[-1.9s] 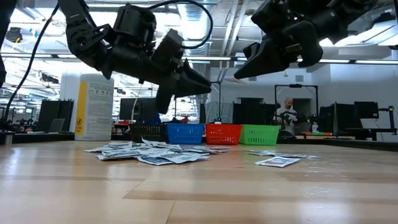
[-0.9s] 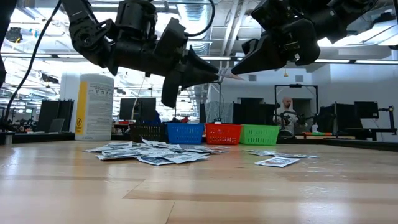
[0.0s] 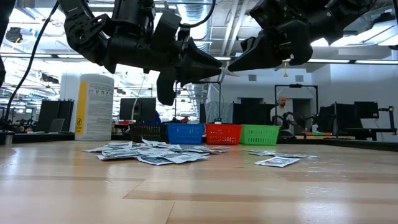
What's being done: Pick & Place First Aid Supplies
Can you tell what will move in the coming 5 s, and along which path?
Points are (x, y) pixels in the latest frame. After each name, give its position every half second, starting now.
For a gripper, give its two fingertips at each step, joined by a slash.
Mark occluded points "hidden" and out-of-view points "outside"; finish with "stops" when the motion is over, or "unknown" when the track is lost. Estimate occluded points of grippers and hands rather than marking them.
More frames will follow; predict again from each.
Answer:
white and red sachet: (228, 72) (226, 67) (226, 67) (226, 68) (223, 72) (198, 87) (168, 105) (157, 110) (156, 108) stops
robot's left gripper: (220, 64)/(220, 71) (220, 64)/(220, 71) (220, 65)/(219, 71) (220, 68)/(220, 68) (217, 74)/(217, 74) (197, 86)/(197, 86) (161, 98)/(161, 98) (159, 105)/(159, 105) (153, 106)/(154, 106) stops
robot's right gripper: (229, 69)/(229, 69) (227, 62)/(227, 62) (227, 62)/(227, 62) (227, 62)/(227, 62) (231, 64)/(227, 64) (238, 73)/(232, 75) (240, 77)/(234, 78) stops

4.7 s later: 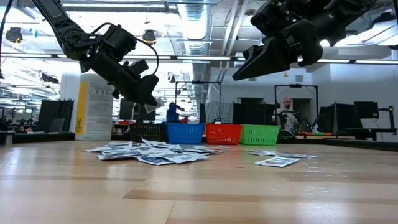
white and red sachet: (274, 153) (274, 153) (274, 153) (274, 153) (272, 153) (268, 153) (265, 153) (265, 153) (269, 153) (273, 153) (275, 153)
robot's left gripper: (152, 104)/(155, 104) (154, 104)/(157, 105) (152, 107)/(155, 107) (153, 107)/(156, 107) (161, 106)/(163, 106) (167, 100)/(169, 99) stops
robot's right gripper: (239, 77)/(234, 78) (239, 77)/(234, 78) (239, 77)/(234, 78) (245, 85)/(240, 86) (276, 136)/(266, 137) (285, 157)/(276, 157) (285, 176)/(277, 174) (280, 175)/(279, 175) (274, 130)/(274, 130) (296, 138)/(295, 138) (309, 171)/(305, 171)

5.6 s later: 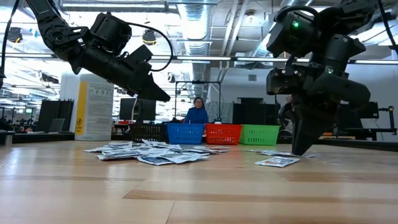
white printed sachet: (300, 156) (295, 154) (260, 108) (236, 81) (227, 83) (219, 84) (215, 82) (208, 82) (198, 82) (189, 83) (190, 105)
robot's left gripper: (167, 99)/(169, 99) (167, 99)/(169, 99) (170, 93)/(171, 93) (169, 88)/(170, 90) (176, 73)/(177, 73) (183, 63)/(185, 62) (182, 65)/(186, 52) (176, 61)/(181, 47) (177, 85)/(184, 76) (179, 84)/(184, 76) (170, 100)/(176, 95)
robot's right gripper: (306, 171)/(304, 171) (302, 167)/(302, 167) (266, 105)/(266, 105) (235, 79)/(235, 79) (230, 78)/(230, 78) (223, 87)/(223, 87) (225, 81)/(225, 81) (203, 70)/(203, 70) (195, 66)/(195, 66) (195, 81)/(195, 81) (186, 116)/(185, 114)

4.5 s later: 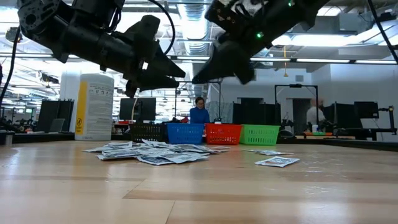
white printed sachet: (189, 83) (190, 105) (191, 127) (192, 149) (194, 133) (197, 118) (199, 93) (199, 87) (193, 79) (189, 76) (188, 76)
robot's left gripper: (179, 84)/(184, 76) (170, 100)/(176, 95) (170, 98)/(175, 92) (170, 98)/(175, 92) (170, 98)/(175, 92) (172, 97)/(176, 92) (172, 93)/(174, 97) (180, 81)/(179, 90) (183, 77)/(181, 87) (187, 67)/(184, 75) (186, 69)/(185, 72)
robot's right gripper: (195, 81)/(195, 81) (186, 116)/(185, 114) (191, 145)/(191, 137) (197, 150)/(196, 145) (198, 149)/(198, 149) (199, 122)/(199, 122) (206, 88)/(206, 88) (205, 86)/(205, 86) (196, 75)/(196, 75) (193, 71)/(193, 71) (192, 70)/(192, 70)

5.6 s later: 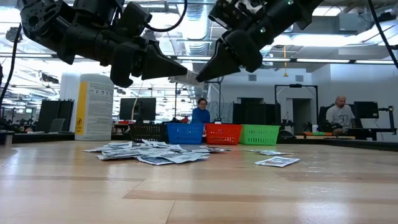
white printed sachet: (186, 78) (176, 88) (163, 98) (156, 102) hidden hidden hidden hidden hidden hidden hidden
white and red sachet: (275, 153) (275, 153) (275, 153) (275, 153) (275, 153) (271, 153) (265, 152) (268, 151) (257, 130) (235, 95) (220, 72)
robot's left gripper: (186, 71)/(186, 71) (177, 84)/(177, 84) (162, 93)/(162, 93) (155, 99)/(156, 99) (154, 99)/(158, 99) (169, 90)/(171, 88) (173, 78)/(175, 76) (173, 78)/(175, 76) (174, 79)/(176, 75) (176, 75)/(179, 66) (197, 70)/(201, 59)
robot's right gripper: (199, 80)/(199, 78) (230, 99)/(229, 96) (270, 120)/(268, 117) (270, 117)/(269, 115) (270, 117)/(269, 115) (283, 147)/(278, 144) (284, 172)/(279, 169) (284, 166)/(284, 166) (268, 127)/(268, 127) (241, 87)/(241, 87) (224, 73)/(224, 73)

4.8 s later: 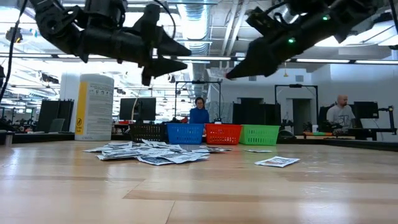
white and red sachet: (221, 74) (217, 68) (214, 63) (213, 63) (211, 67) (211, 69) (212, 68) (192, 83) (170, 98) hidden hidden
robot's left gripper: (188, 66)/(191, 55) (202, 69)/(206, 58) (203, 68)/(207, 59) (205, 64)/(205, 63) (204, 70)/(204, 70) (204, 69)/(204, 69) (205, 67)/(205, 67) (189, 92)/(189, 92) (165, 97)/(165, 97) (157, 105)/(160, 106) (179, 97)/(182, 96)
robot's right gripper: (228, 76)/(228, 76) (221, 67)/(221, 67) (220, 64)/(220, 64) (218, 63)/(218, 63) (222, 66)/(227, 64) (212, 62)/(214, 60) (227, 84)/(227, 84) (249, 116)/(249, 116) (254, 121)/(254, 121) (251, 122)/(251, 121) (258, 131)/(256, 128)

